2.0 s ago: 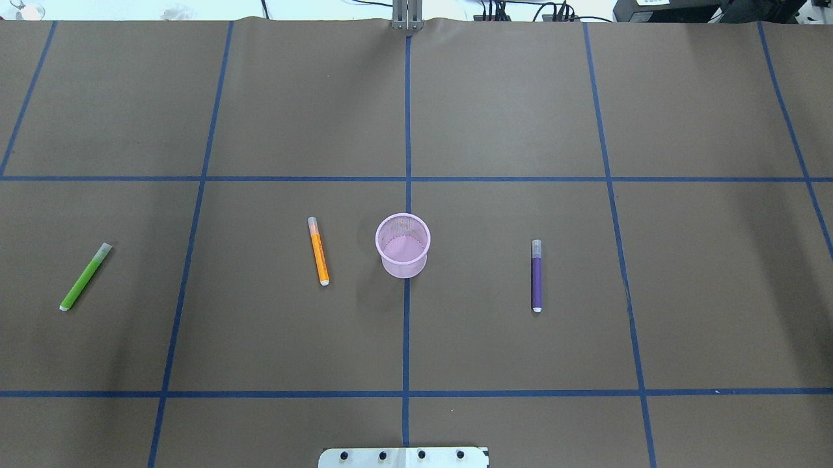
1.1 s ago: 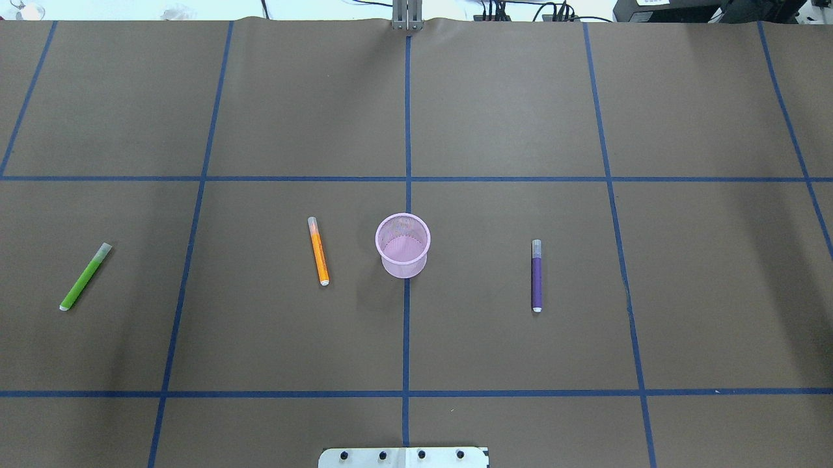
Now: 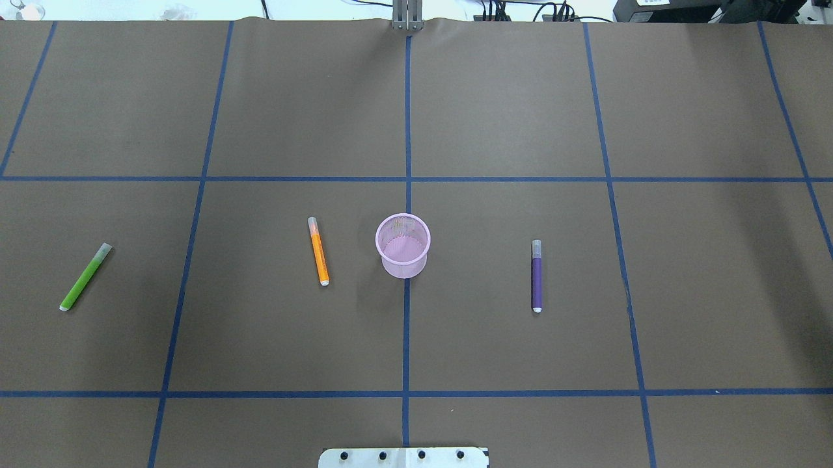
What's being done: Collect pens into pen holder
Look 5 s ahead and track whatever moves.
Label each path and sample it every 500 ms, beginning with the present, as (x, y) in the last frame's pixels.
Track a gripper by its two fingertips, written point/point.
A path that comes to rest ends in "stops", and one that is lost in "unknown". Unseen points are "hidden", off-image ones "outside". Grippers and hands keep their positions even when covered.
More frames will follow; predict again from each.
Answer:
robot's left gripper: outside outside/(48, 191) (51, 215)/(98, 224) (69, 237)/(115, 248) (71, 243)/(113, 255) (75, 245)/(112, 256) (76, 247)/(112, 259) (80, 252)/(115, 263) (85, 259)/(119, 270) (87, 264)/(112, 271) (88, 270)/(100, 273)

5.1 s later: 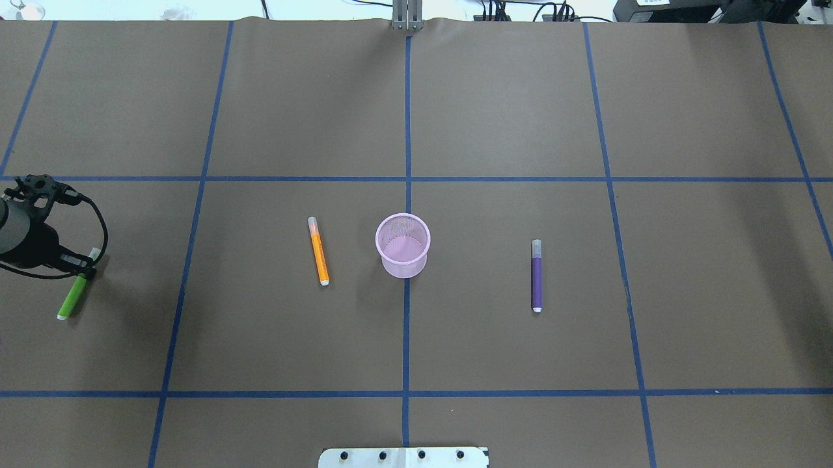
green pen: (78, 283) (91, 270) (139, 224) (188, 174) (229, 142) (257, 123) stops
robot's left gripper: (86, 273)/(94, 275) (97, 260)/(105, 263) (144, 212)/(151, 214) (193, 160)/(201, 163) (241, 115)/(249, 118) (261, 109)/(269, 113) stops

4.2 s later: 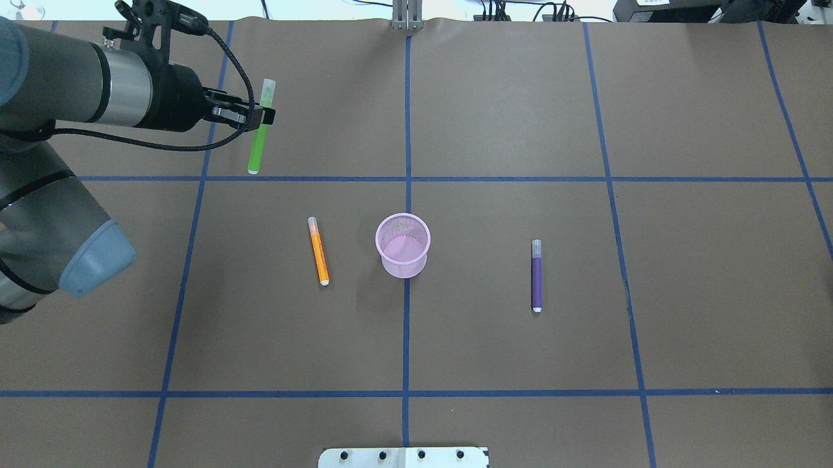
green pen: (262, 126) (262, 127) (262, 127) (272, 130) (309, 139) (348, 150) (387, 175) (404, 197) (402, 209) (405, 228) (408, 236)
robot's left gripper: (266, 113)/(273, 117) (265, 113)/(273, 117) (265, 114)/(273, 118) (269, 111)/(277, 115) (303, 112)/(311, 116) (348, 134)/(356, 138) (395, 164)/(402, 168) (407, 186)/(415, 189) (404, 196)/(411, 200) (406, 207)/(413, 211) (404, 202)/(426, 214)

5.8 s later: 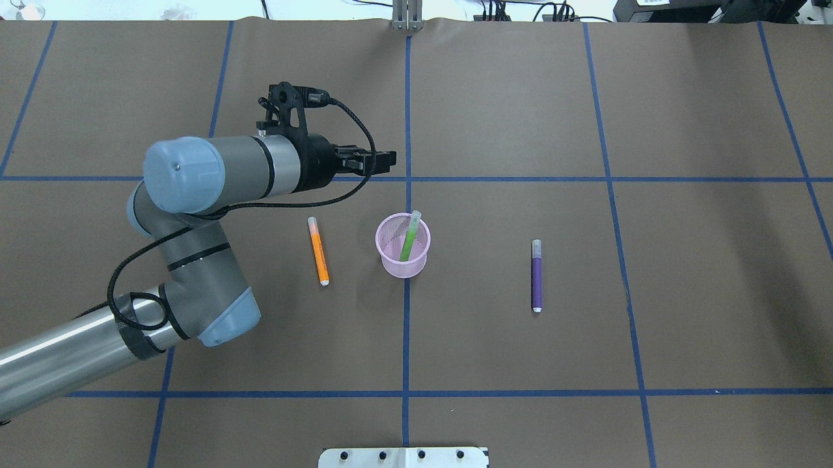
yellow pen: hidden (815, 77) (755, 84) (663, 96) (571, 108) (550, 117) (535, 125) (531, 128) stops
robot's left gripper: (361, 153)/(397, 160) (304, 139)/(346, 138) (260, 155)/(312, 152) (248, 180)/(301, 177) (265, 214)/(315, 209) (285, 227)/(330, 222) (297, 234)/(325, 231) (301, 238)/(326, 235) (304, 242)/(326, 240) stops
robot's right gripper: outside (827, 74)/outside (753, 57)/(760, 53) (649, 76)/(656, 73) (568, 91)/(575, 88) (535, 107)/(542, 104) (528, 111)/(535, 108) stops

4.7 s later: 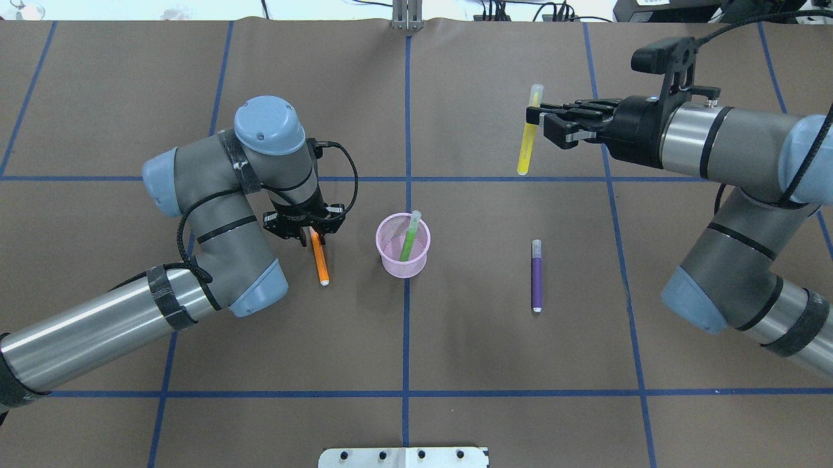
orange pen: (319, 251) (316, 251) (318, 239) (306, 185) (289, 144) (278, 136) (275, 132) (276, 128) (279, 122) (292, 102) (306, 90)
yellow pen: (530, 130) (529, 130) (523, 130) (474, 142) (426, 161) (400, 187) (396, 206) (400, 224) (404, 239) stops
robot's left gripper: (307, 243)/(324, 241) (310, 243)/(323, 242) (317, 232)/(325, 231) (313, 178)/(321, 177) (286, 131)/(295, 131) (275, 125)/(284, 125) (272, 123)/(281, 123) (272, 123)/(281, 123) (277, 112)/(286, 112) (293, 81)/(301, 82) (302, 75)/(310, 76)
robot's right gripper: (526, 114)/(533, 111) (526, 114)/(533, 111) (522, 113)/(529, 110) (474, 120)/(481, 117) (420, 147)/(428, 144) (392, 175)/(400, 171) (386, 192)/(395, 188) (381, 208)/(403, 196) (373, 211)/(418, 187) (402, 183)/(451, 171) (475, 175)/(526, 176)

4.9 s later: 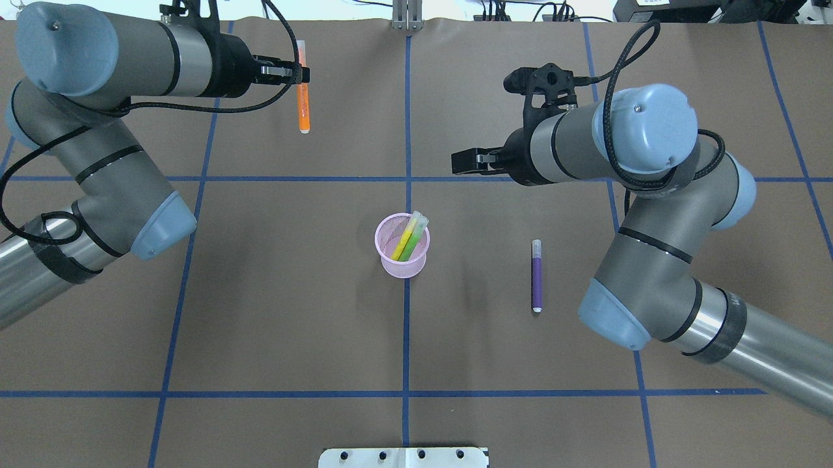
orange pen: (302, 87) (320, 98) (336, 108) (338, 113) (335, 116) (333, 118) (333, 118) (333, 118) (333, 118) (335, 116) (345, 119)
purple pen: (536, 276) (536, 276) (536, 276) (536, 276) (536, 276) (536, 276) (536, 276) (536, 276) (536, 276) (537, 273) (540, 250)
robot's left gripper: (301, 75)/(309, 76) (313, 82)/(321, 83) (336, 97)/(344, 99) (338, 100)/(345, 102) (334, 104)/(341, 105) (332, 106)/(340, 108) (332, 106)/(340, 108) (332, 107)/(339, 108) (332, 107)/(339, 108) (334, 105)/(341, 107) (341, 104)/(348, 106)
robot's right gripper: (457, 170)/(507, 169) (507, 193)/(559, 200) (521, 217)/(570, 226) (512, 232)/(558, 240) (512, 253)/(556, 259) (518, 259)/(554, 264) (519, 263)/(549, 267) (520, 266)/(547, 269) (524, 266)/(543, 269) (530, 265)/(539, 266) (534, 241)/(543, 242)

